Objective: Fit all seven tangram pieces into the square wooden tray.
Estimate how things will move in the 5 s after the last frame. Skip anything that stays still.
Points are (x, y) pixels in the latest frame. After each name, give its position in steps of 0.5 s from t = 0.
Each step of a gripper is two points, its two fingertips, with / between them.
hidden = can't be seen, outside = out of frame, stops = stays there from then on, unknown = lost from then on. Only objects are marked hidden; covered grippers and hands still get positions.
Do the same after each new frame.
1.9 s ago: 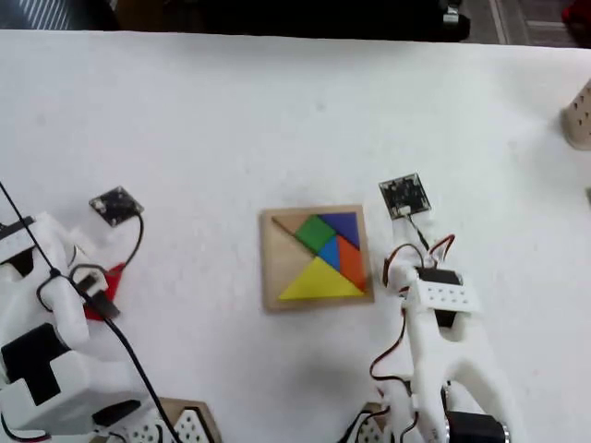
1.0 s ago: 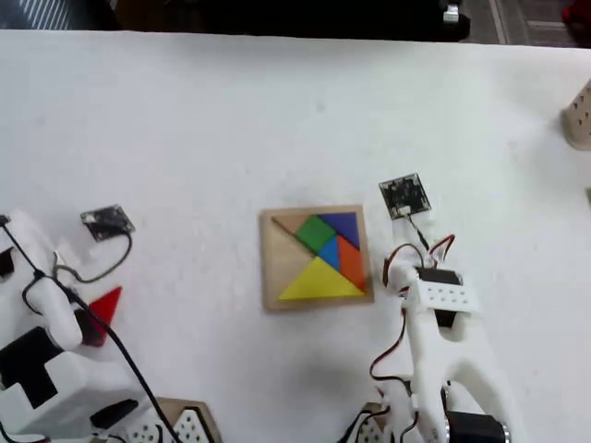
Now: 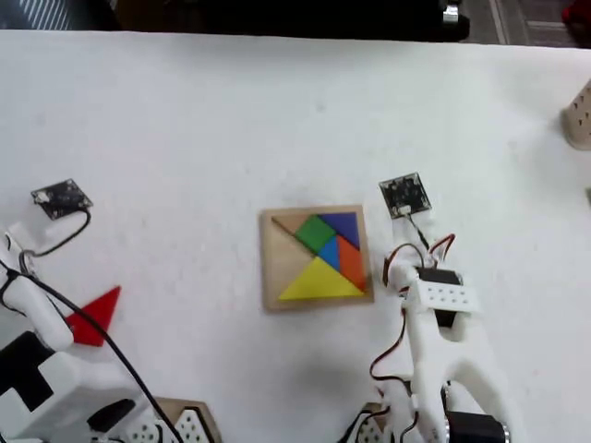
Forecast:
red triangle tangram piece: (90, 322) (90, 322) (90, 322) (90, 322) (90, 322) (89, 322) (85, 325) (78, 332) stops
left gripper: (66, 334)/(56, 330) (84, 340)/(71, 334) (101, 346)/(86, 339) (116, 352)/(99, 344) (118, 350)/(97, 343) (117, 347)/(94, 340) (110, 343)/(86, 337) (110, 332)/(70, 335) (115, 307)/(57, 334) (108, 328)/(64, 343) (101, 348)/(71, 353)

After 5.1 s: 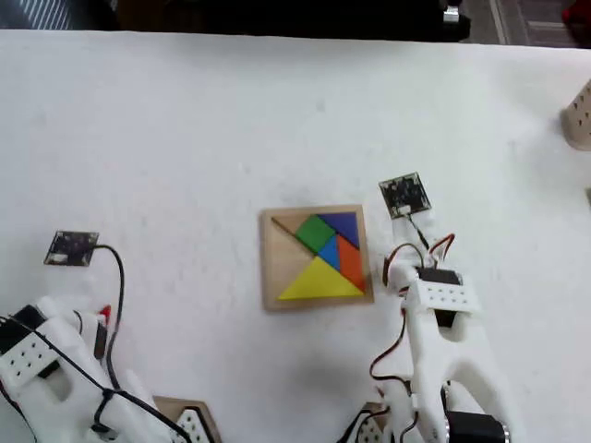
red triangle tangram piece: (74, 331) (81, 342) (87, 353) (91, 359) (90, 359) (77, 350) (60, 339) stops
left gripper: (100, 353)/(72, 354) (96, 348)/(72, 354) (93, 344)/(72, 353) (96, 346)/(75, 356) (111, 359)/(82, 363) (87, 343)/(64, 347) (41, 318)/(29, 325) (15, 330)/(5, 338) (30, 342)/(19, 349) (31, 325)/(20, 334) (32, 308)/(21, 318)

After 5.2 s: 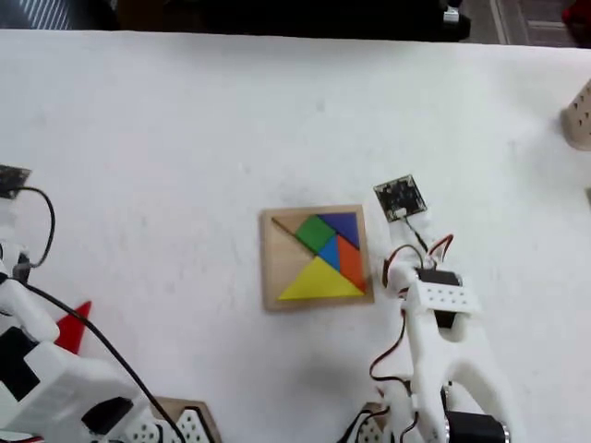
left gripper: (32, 301)/(21, 312) (18, 292)/(6, 308) (29, 314)/(15, 327) (60, 330)/(40, 344) (66, 339)/(44, 350) (72, 348)/(48, 356) (78, 356)/(53, 362) (68, 346)/(47, 355) (55, 337)/(38, 347) (35, 328)/(21, 339) (59, 350)/(44, 356)

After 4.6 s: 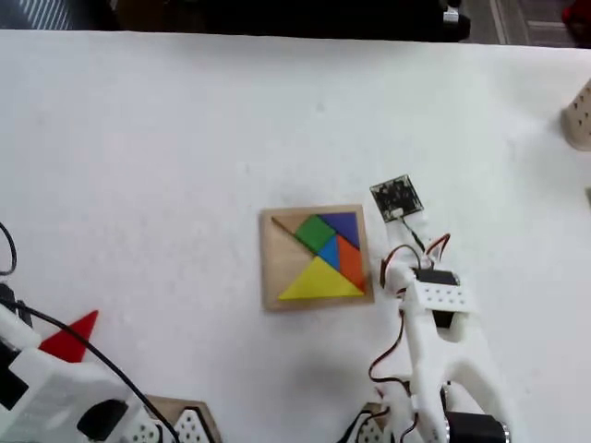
red triangle tangram piece: (66, 344) (66, 344) (66, 344) (45, 305) (33, 281) stops
left gripper: (30, 327)/(18, 337) (66, 355)/(51, 361) (90, 365)/(69, 367) (45, 323)/(29, 332) (16, 292)/(2, 308) (25, 284)/(0, 305) (38, 282)/(4, 304) (44, 279)/(8, 303) (46, 276)/(10, 302) (48, 272)/(12, 300) (50, 274)/(15, 298)

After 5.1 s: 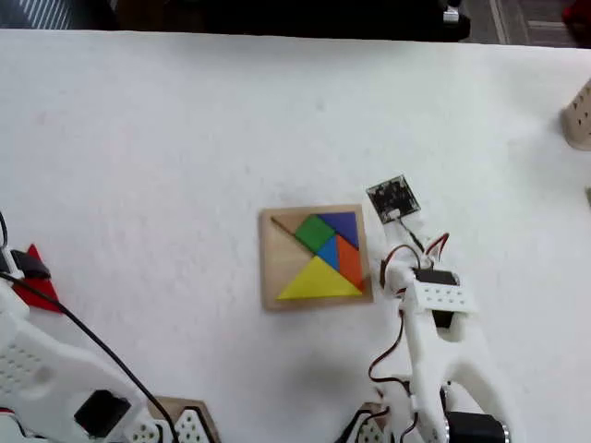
red triangle tangram piece: (35, 285) (43, 280) (51, 277) (53, 274) (51, 275) (54, 291) (48, 299) (45, 301) (34, 311) stops
left gripper: (51, 275)/(16, 297) (60, 270)/(25, 291) (67, 267)/(32, 288) (71, 263)/(34, 286) (63, 260)/(36, 286) (57, 258)/(38, 290) (55, 258)/(36, 293) (55, 268)/(32, 299) (45, 298)/(20, 322) (66, 292)/(15, 327) (66, 297)/(14, 330)

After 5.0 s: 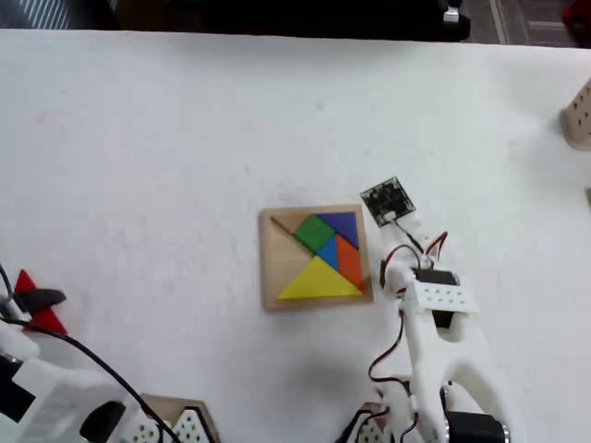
red triangle tangram piece: (34, 311) (22, 317) (17, 317) (17, 315) (17, 316) (17, 318) (17, 328) (13, 334) (12, 336) (14, 336) (17, 334)
left gripper: (66, 297)/(14, 330) (46, 312)/(11, 333) (37, 301)/(7, 330) (37, 295)/(6, 328) (39, 301)/(9, 330) (42, 308)/(12, 333) (42, 317)/(14, 337) (41, 325)/(18, 341) (41, 326)/(23, 341) (43, 326)/(28, 340) (48, 327)/(31, 337)

